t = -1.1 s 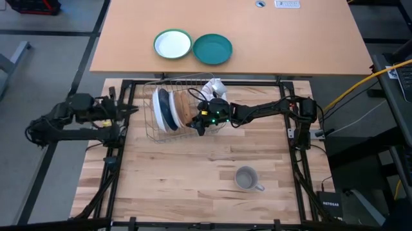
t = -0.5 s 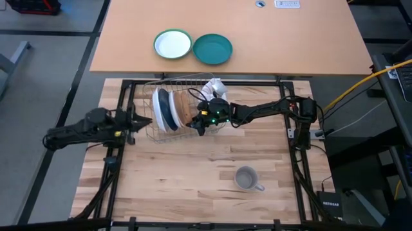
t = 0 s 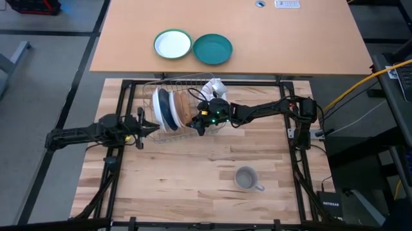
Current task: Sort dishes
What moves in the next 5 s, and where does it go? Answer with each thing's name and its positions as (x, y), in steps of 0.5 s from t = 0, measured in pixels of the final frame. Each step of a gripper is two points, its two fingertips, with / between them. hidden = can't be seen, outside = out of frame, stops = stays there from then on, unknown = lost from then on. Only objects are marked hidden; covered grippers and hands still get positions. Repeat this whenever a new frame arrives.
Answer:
wooden plate: (183, 108) (183, 108) (183, 108) (183, 108) (184, 108) (185, 109) (187, 109) (192, 108) (198, 107) stops
wire dish rack: (183, 108) (183, 108) (183, 108) (184, 108) (184, 108) (184, 108) (186, 107) (191, 107) (195, 107) stops
large white plate: (160, 110) (160, 110) (160, 110) (161, 110) (161, 110) (161, 110) (164, 110) (168, 111) (172, 111) stops
dark blue plate: (168, 110) (168, 110) (168, 110) (168, 110) (169, 110) (169, 110) (171, 110) (176, 110) (179, 110) stops
small white plate: (176, 109) (176, 109) (176, 109) (176, 109) (176, 109) (176, 109) (179, 109) (184, 108) (187, 109) stops
white striped cloth: (214, 92) (214, 92) (214, 92) (214, 92) (214, 92) (214, 92) (215, 91) (220, 90) (222, 89) stops
black-handled metal utensil: (218, 94) (218, 94) (218, 94) (219, 93) (219, 93) (219, 93) (220, 92) (225, 92) (229, 91) stops
robot's right gripper: (186, 124)/(188, 121) (186, 123)/(188, 120) (186, 124)/(188, 120) (186, 124)/(188, 120) (186, 125)/(188, 119) (186, 130)/(189, 119) (188, 129)/(194, 120) (193, 126)/(201, 117) (196, 128)/(205, 118) (201, 126)/(211, 115) (217, 135)/(223, 119)

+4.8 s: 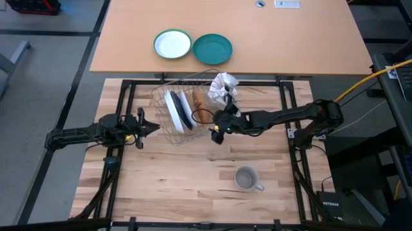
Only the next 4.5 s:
robot's right gripper: (208, 130)/(216, 116) (228, 138)/(233, 121) (255, 140)/(259, 123) (260, 151)/(260, 134) (263, 155)/(260, 137) (261, 153)/(259, 135) (258, 148)/(257, 130) (256, 142)/(256, 124) stops

